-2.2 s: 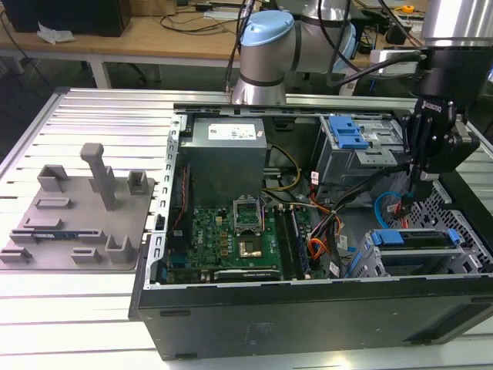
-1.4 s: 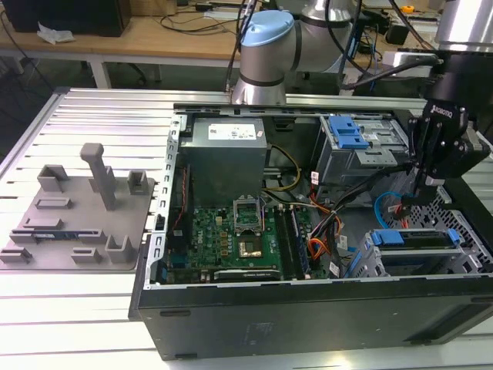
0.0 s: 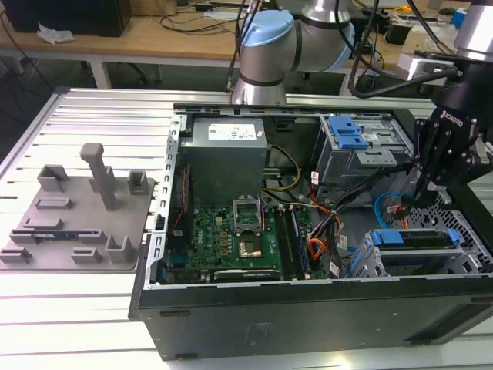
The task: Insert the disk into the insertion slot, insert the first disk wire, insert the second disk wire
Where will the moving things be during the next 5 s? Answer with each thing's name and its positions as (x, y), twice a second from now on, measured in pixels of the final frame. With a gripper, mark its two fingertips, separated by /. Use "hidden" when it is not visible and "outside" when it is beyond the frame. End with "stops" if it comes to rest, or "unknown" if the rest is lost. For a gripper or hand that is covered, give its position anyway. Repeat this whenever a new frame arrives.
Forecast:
black power connector with orange and red wires: (409, 210) (417, 209) (423, 212) (427, 220) stops
gripper: (422, 199)/(424, 202) (426, 202)/(429, 206) (433, 204)/(436, 207) (438, 216)/(441, 220) stops

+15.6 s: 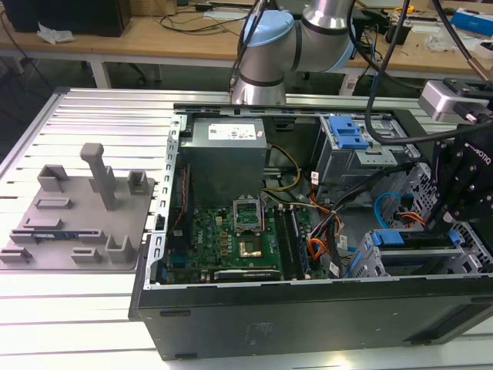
gripper: (436, 225)/(439, 229) (435, 226)/(438, 230) (435, 226)/(437, 230) (434, 227)/(436, 232) (434, 228)/(436, 233) (434, 231)/(437, 235) (434, 217)/(447, 237) (443, 204)/(458, 224) stops

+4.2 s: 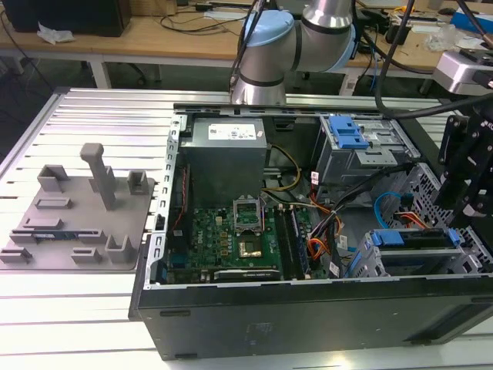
gripper: (444, 205)/(458, 225) (444, 205)/(459, 225) (444, 206)/(459, 225) (444, 204)/(458, 224) (431, 193)/(446, 210) (423, 185)/(438, 200) (420, 182)/(435, 197) (412, 184)/(427, 199) (407, 190)/(418, 200) (408, 193)/(419, 204) (403, 194)/(414, 204)

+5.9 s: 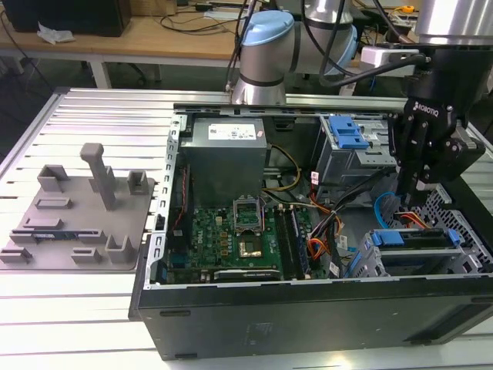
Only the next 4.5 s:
gripper: (404, 194)/(415, 204) (406, 196)/(417, 206) (405, 197)/(416, 207) (406, 199)/(412, 206) (404, 201)/(411, 207) (406, 202)/(408, 205) (411, 202)/(413, 205) (414, 202)/(417, 204) (411, 200)/(413, 202) (413, 206)/(416, 209)

